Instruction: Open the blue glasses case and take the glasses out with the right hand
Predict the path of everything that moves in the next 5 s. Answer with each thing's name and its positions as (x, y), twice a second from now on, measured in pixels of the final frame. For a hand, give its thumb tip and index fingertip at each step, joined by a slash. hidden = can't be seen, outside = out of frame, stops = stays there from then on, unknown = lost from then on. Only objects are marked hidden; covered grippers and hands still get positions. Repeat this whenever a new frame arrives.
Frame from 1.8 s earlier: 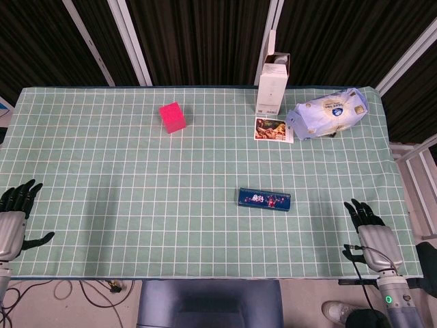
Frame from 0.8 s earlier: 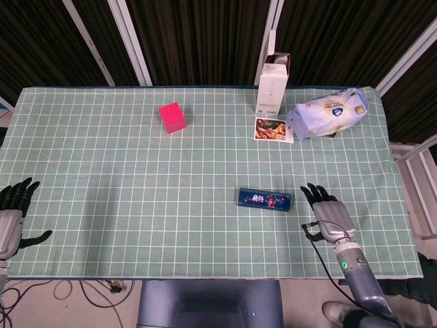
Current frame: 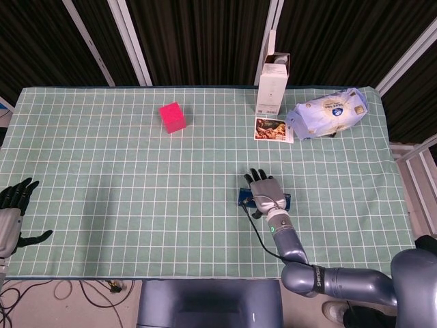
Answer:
blue glasses case: (264, 200) (264, 200) (264, 200) (265, 199) (265, 197) (265, 192) (264, 188) (264, 188) (259, 195) (256, 217) (285, 234)
thin-framed glasses: hidden hidden hidden hidden hidden (264, 200) (264, 200) (264, 200) (259, 207) (264, 223) (297, 231)
right robot hand: (253, 215)/(244, 175) (250, 213)/(244, 179) (248, 212)/(242, 182) (248, 211)/(242, 183) (251, 202)/(248, 177) (254, 188)/(255, 165) (256, 199)/(248, 170) (267, 214)/(261, 188) (258, 225)/(251, 203) (265, 237)/(261, 221) (298, 236)/(298, 220)

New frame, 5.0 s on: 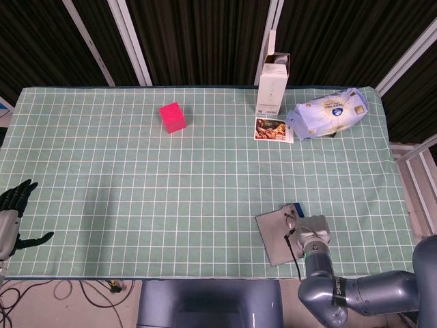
blue glasses case: (284, 234) (300, 236) (307, 236) (307, 236) (307, 236) (307, 236) (307, 236) (307, 237) (306, 238) (304, 239) (299, 237)
thin-framed glasses: (296, 231) (308, 231) (313, 230) (313, 230) (313, 230) (313, 230) (313, 230) (312, 231) (311, 232) (310, 233) (304, 230)
right robot hand: (298, 236)/(297, 220) (308, 227)/(309, 214) (310, 220)/(311, 209) (307, 216)/(310, 205) (309, 216)/(313, 200) (310, 218)/(315, 199) (311, 220)/(314, 205) (311, 221)/(314, 207) (310, 222)/(312, 208) (310, 223)/(311, 210) (303, 221)/(305, 208)

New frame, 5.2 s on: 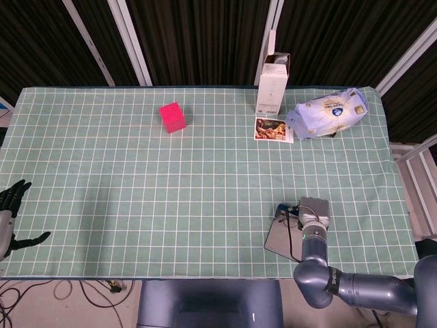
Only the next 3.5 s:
blue glasses case: (295, 234) (272, 218) (259, 204) (249, 196) (246, 192) (241, 178) stops
thin-framed glasses: (299, 227) (274, 208) (261, 196) (252, 198) (251, 219) stops
right robot hand: (298, 219)/(299, 205) (273, 203)/(274, 188) (259, 193)/(259, 177) (250, 187)/(247, 172) (246, 182)/(243, 168) (240, 174)/(239, 153) (255, 195)/(256, 150) (279, 213)/(279, 164)

